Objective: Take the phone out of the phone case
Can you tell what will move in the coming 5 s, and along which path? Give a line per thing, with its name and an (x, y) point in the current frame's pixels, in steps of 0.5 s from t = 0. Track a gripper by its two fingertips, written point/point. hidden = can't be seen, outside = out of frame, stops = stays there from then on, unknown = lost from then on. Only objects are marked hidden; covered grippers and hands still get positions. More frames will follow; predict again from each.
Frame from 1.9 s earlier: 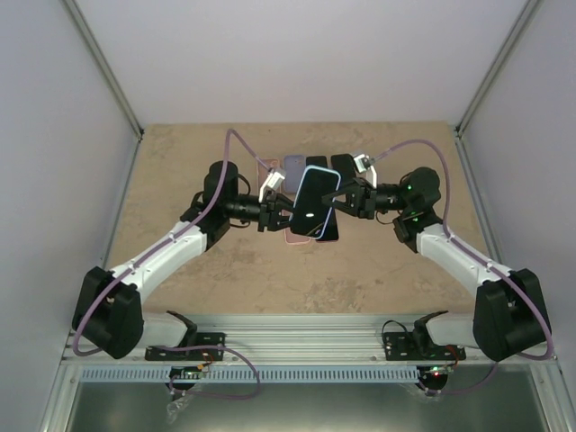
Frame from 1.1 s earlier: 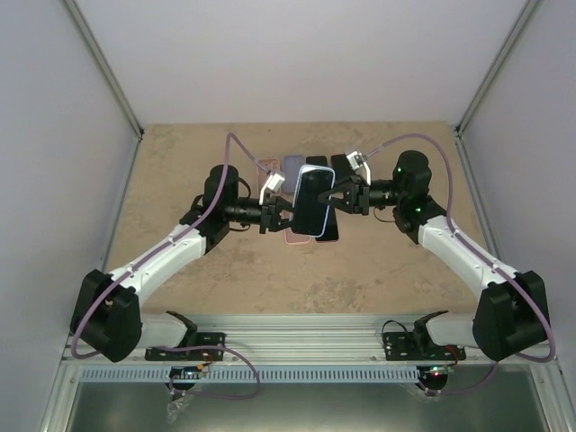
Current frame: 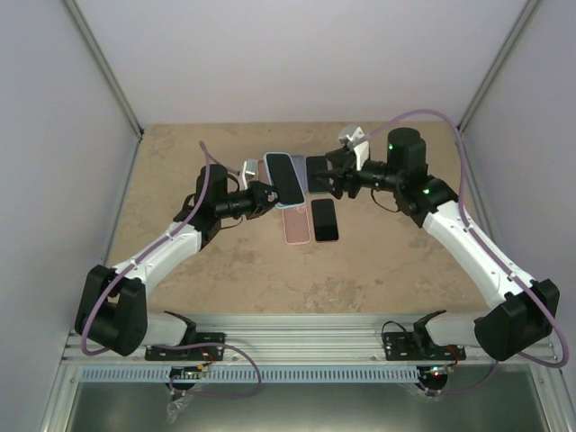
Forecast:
light blue phone case: (284, 180) (283, 180) (283, 180) (283, 180) (281, 179) (279, 177) (277, 177) (275, 181) (273, 181) (271, 180) (269, 178)
robot's left gripper: (286, 195)/(287, 194) (285, 193)/(286, 192) (285, 192)/(286, 191) (285, 193)/(286, 191) (284, 192)/(285, 190) (282, 188)/(282, 186) stops
robot's right gripper: (312, 176)/(326, 157) (290, 192)/(299, 174) (281, 200)/(288, 183) (282, 200)/(287, 187) (282, 196)/(283, 191) (279, 191)/(281, 186) (279, 187)/(281, 184) (281, 189)/(282, 186) (281, 190)/(283, 185) (280, 184)/(282, 178) (282, 183)/(283, 180)

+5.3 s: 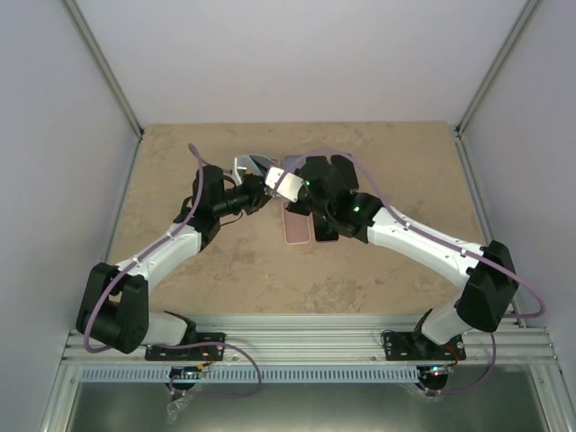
black phone: (275, 175) (293, 145) (322, 132) (331, 134) (330, 136) (329, 138) (328, 140) (328, 142) (323, 136) (311, 126) (293, 125)
light blue phone case: (268, 177) (263, 180) (257, 190) (261, 218) (266, 226) stops
robot's left gripper: (280, 185)/(281, 184) (268, 197)/(269, 195) (259, 204)/(261, 203) (260, 236)/(262, 235) (265, 242)/(267, 241) (264, 242)/(266, 241) (265, 237)/(270, 234) (253, 228)/(270, 221) (249, 184)/(269, 180) (255, 142)/(261, 129) (256, 138)/(255, 122)
robot's right gripper: (284, 179)/(285, 176) (305, 145)/(307, 142) (339, 139)/(341, 137) (347, 143)/(350, 141) (346, 144)/(348, 142) (344, 148)/(346, 146) (343, 149)/(345, 146) (343, 149)/(345, 147) (341, 147)/(343, 144) (319, 144)/(320, 140) (300, 141)/(302, 138)

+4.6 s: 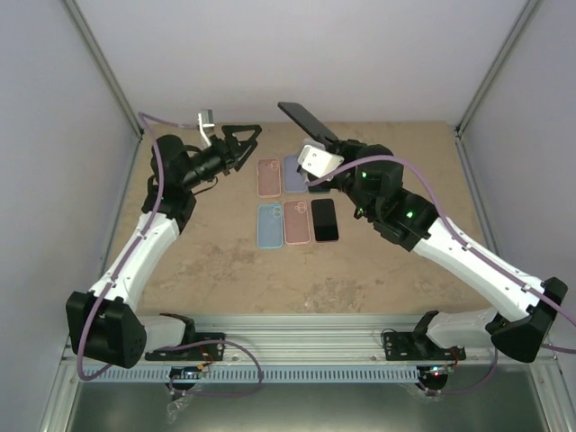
black phone: (308, 124) (289, 125) (278, 131) (273, 139) (272, 145) (269, 149) (270, 154) (285, 174) (296, 187) (302, 190) (305, 191)
robot's left gripper: (255, 142)/(259, 128) (257, 139)/(255, 123) (263, 140)/(262, 128) (264, 140)/(263, 134) (264, 142)/(263, 140) (259, 147)/(260, 145) (261, 149)/(262, 148) (275, 170)/(275, 170) (291, 181)/(291, 182) (296, 184)/(296, 184) (298, 184)/(298, 184)
robot's right gripper: (318, 139)/(319, 136) (297, 144)/(298, 141) (285, 155)/(285, 152) (281, 161)/(281, 159) (282, 170)/(281, 162) (289, 191)/(287, 167) (299, 204)/(305, 163) (315, 200)/(331, 163) (320, 203)/(325, 190) (318, 194)/(319, 188) (317, 192)/(317, 189)

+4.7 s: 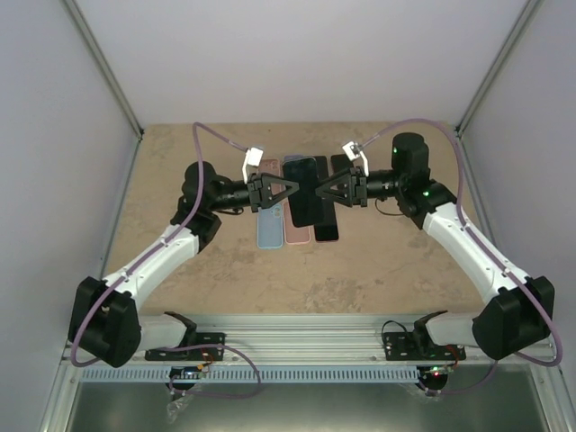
black phone: (304, 192) (305, 191) (316, 189) (345, 195) (358, 209) (356, 214) (353, 218) stops
robot's left gripper: (298, 185)/(298, 186) (299, 183)/(299, 184) (295, 178)/(302, 185) (282, 172)/(296, 180) (278, 170)/(293, 178) (277, 169)/(291, 174) (277, 169)/(291, 174) (277, 169)/(291, 173) (276, 169)/(291, 173) (267, 173)/(285, 176) (238, 156)/(262, 159)
robot's right gripper: (317, 191)/(317, 187) (316, 190)/(316, 189) (324, 187)/(324, 186) (358, 192)/(359, 192) (365, 210)/(366, 210) (362, 213)/(363, 213) (360, 215)/(361, 216) (360, 215)/(362, 217) (359, 213)/(365, 220) (360, 206)/(374, 214) (374, 176)/(390, 175)

